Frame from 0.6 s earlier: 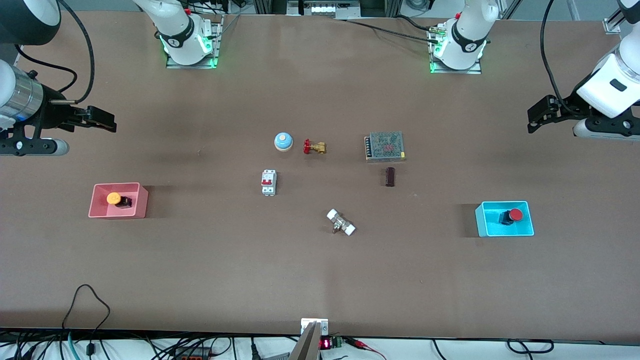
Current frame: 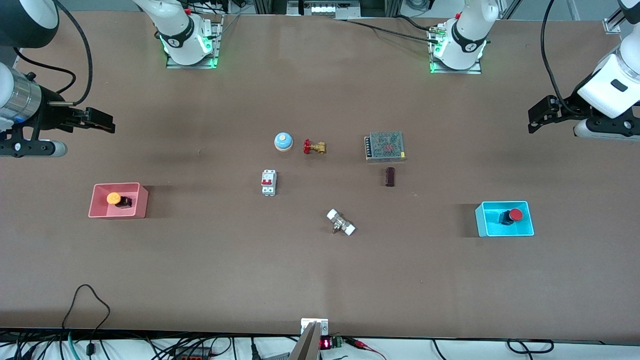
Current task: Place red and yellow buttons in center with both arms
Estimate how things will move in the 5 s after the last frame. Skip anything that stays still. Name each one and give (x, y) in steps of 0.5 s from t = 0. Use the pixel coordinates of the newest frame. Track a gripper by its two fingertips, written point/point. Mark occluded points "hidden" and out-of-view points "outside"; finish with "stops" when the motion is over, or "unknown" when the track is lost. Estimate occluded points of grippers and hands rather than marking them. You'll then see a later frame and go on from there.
yellow push button: (119, 200) (119, 200) (119, 200) (119, 200) (119, 200) (119, 200) (119, 200) (118, 200) (115, 201) (111, 196) (118, 185)
robot's left gripper: (531, 130)/(572, 133) (530, 132)/(571, 134) (532, 170)/(568, 170) (515, 206)/(546, 206) (504, 217)/(531, 217) (501, 217)/(523, 217) (506, 218)/(518, 218) (520, 213)/(534, 214) (447, 203)/(460, 202) (381, 208)/(392, 204) (378, 217)/(389, 212)
robot's right gripper: (74, 129)/(111, 129) (69, 146)/(108, 146) (66, 177)/(101, 177) (84, 190)/(115, 189) (97, 196)/(126, 194) (104, 200)/(131, 197) (104, 200)/(131, 197) (106, 201)/(129, 199) (113, 201)/(125, 200) (103, 199)/(115, 197) (130, 181)/(144, 180)

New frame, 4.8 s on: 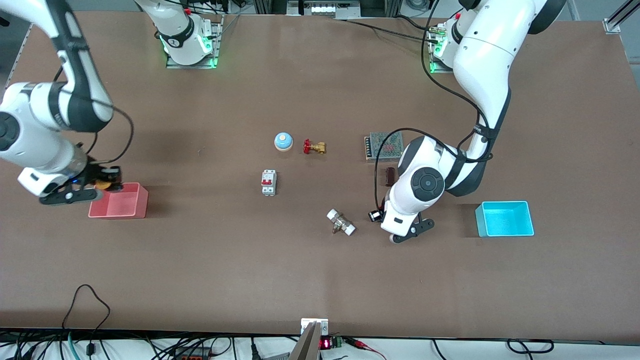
yellow push button: (106, 185) (140, 184) (174, 184) (206, 183) stops
robot's left gripper: (377, 216)/(387, 211) (374, 218)/(393, 210) (384, 215)/(411, 207) (439, 200)/(474, 207) (504, 158)/(546, 166) (503, 137)/(544, 144) (517, 136)/(557, 141) (526, 136)/(569, 141) stops
robot's right gripper: (106, 184)/(120, 183) (176, 179)/(188, 179) (193, 185)/(204, 184) (198, 186)/(210, 185) (199, 185)/(211, 185) (191, 187)/(216, 186) (153, 191)/(182, 194) (61, 139)/(98, 146) (56, 118)/(93, 124) stops

